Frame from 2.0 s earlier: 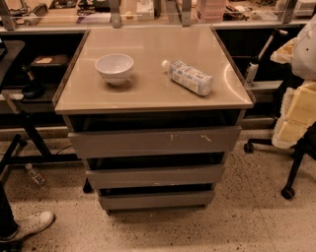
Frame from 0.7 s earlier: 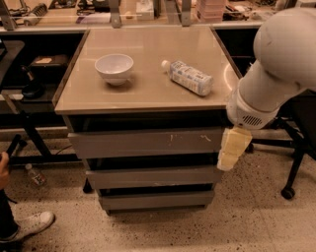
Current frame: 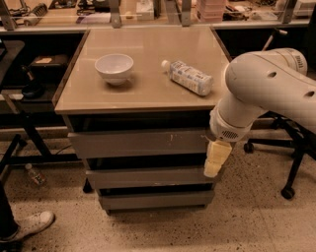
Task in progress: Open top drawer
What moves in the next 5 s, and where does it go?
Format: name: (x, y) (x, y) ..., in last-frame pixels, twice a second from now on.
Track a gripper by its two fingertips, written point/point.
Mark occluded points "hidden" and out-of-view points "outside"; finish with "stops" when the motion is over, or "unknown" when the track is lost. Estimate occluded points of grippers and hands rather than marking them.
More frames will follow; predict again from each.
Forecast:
robot gripper with yellow fingers: (210, 175)/(212, 116) (198, 179)/(203, 125) (189, 175)/(195, 125) (183, 172)/(190, 124) (181, 171)/(188, 124) (178, 171)/(186, 125) (178, 173)/(186, 127) (178, 164)/(183, 133) (179, 152)/(181, 141) stops

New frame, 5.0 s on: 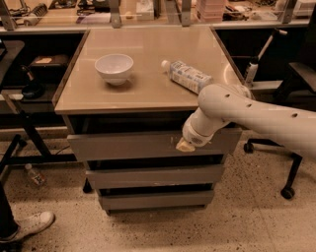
gray top drawer: (155, 136) (155, 138) (155, 142) (155, 143) (155, 148) (156, 149) (156, 150) (156, 152) (156, 154) stops
robot gripper with yellow fingers: (180, 150)/(181, 143) (180, 150)/(181, 143) (180, 151)/(181, 143) (181, 153)/(182, 146) (184, 162)/(184, 154) (185, 165)/(186, 157) (186, 167)/(187, 159) (188, 171)/(189, 162) (190, 174)/(190, 165) (191, 176)/(191, 167) (192, 178)/(192, 169)

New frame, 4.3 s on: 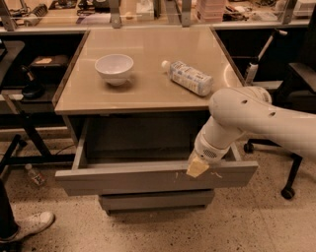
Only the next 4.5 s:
gray top drawer: (156, 155) (156, 155) (156, 156) (157, 157) (157, 159) (156, 161) (156, 163) (156, 166) (157, 168) (158, 170)
robot gripper with yellow fingers: (191, 176)/(191, 167) (192, 177)/(192, 168) (192, 179)/(193, 170) (193, 181)/(193, 172) (194, 184)/(194, 175) (194, 187)/(195, 178) (196, 191)/(196, 182) (197, 197)/(198, 187) (200, 202)/(200, 192) (201, 206)/(202, 196)

